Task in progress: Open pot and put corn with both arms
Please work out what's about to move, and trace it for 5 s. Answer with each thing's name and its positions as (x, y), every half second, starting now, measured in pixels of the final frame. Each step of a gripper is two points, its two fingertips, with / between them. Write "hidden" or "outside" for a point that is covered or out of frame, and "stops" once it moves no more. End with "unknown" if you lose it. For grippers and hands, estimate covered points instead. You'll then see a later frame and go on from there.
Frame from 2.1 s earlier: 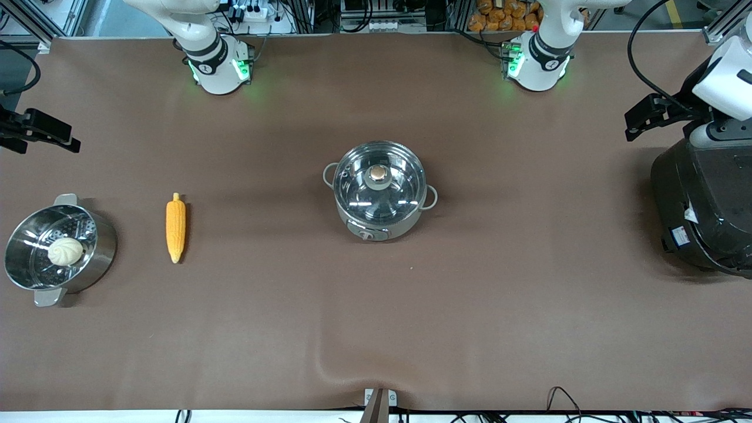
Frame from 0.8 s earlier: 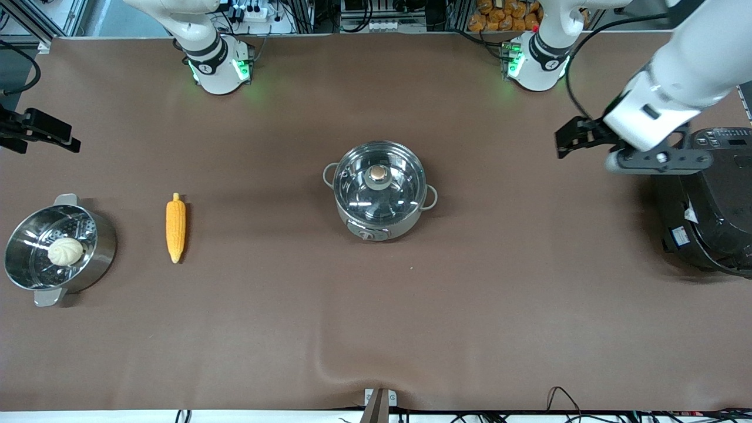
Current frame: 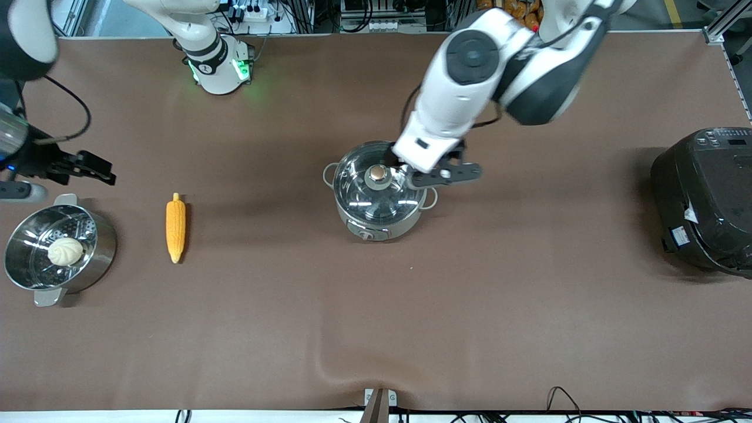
yellow corn cob: (175, 228) (175, 228) (175, 228) (175, 228) (174, 228) (169, 224) (197, 209) (275, 192) (341, 185) (372, 189) (373, 189)
glass pot lid with knob: (380, 183) (380, 183) (380, 183) (380, 183) (380, 183) (386, 183) (456, 196) (543, 220) (563, 229) (554, 224) (548, 224)
robot's left gripper: (396, 169)/(435, 164) (365, 175)/(402, 168) (358, 177)/(392, 170) (362, 178)/(392, 172) (368, 179)/(387, 175) (370, 179)/(388, 176) (439, 179)/(462, 175) (553, 220)/(576, 217) (557, 232)/(576, 230) (551, 221)/(568, 219) (544, 223)/(560, 221)
robot's right gripper: (70, 182)/(113, 182) (116, 202)/(152, 202) (137, 211)/(170, 210) (158, 225)/(188, 222) (169, 231)/(184, 229) (167, 224)/(179, 222) (171, 213)/(185, 211) (273, 186)/(287, 185) (347, 187)/(360, 190) (368, 183)/(379, 187) (359, 183)/(382, 190)

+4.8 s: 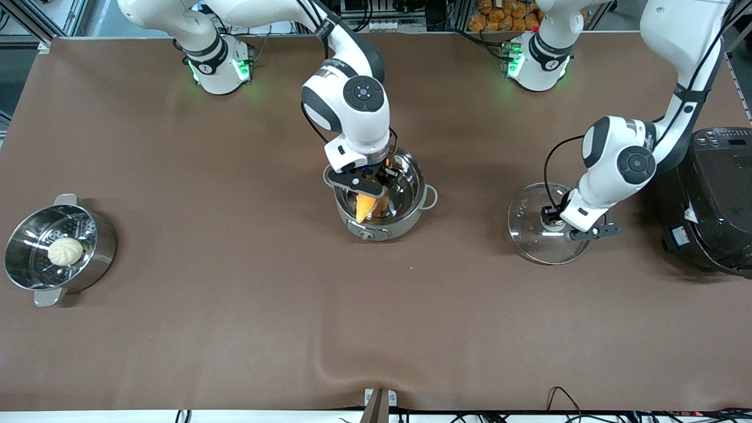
robot's left gripper: (548, 222)/(564, 219) (543, 224)/(565, 222) (566, 238)/(602, 235) (601, 241)/(645, 235) (618, 224)/(666, 219) (638, 178)/(690, 175) (637, 159)/(688, 156) (637, 149)/(690, 151) stops
robot's right gripper: (365, 183)/(380, 187) (322, 183)/(356, 194) (207, 206)/(246, 211) (96, 173)/(139, 177) (37, 156)/(83, 161) (29, 141)/(77, 144) (24, 139)/(73, 140) (20, 143)/(71, 144) (20, 144)/(70, 144) (18, 146)/(69, 146) (14, 152)/(65, 152)

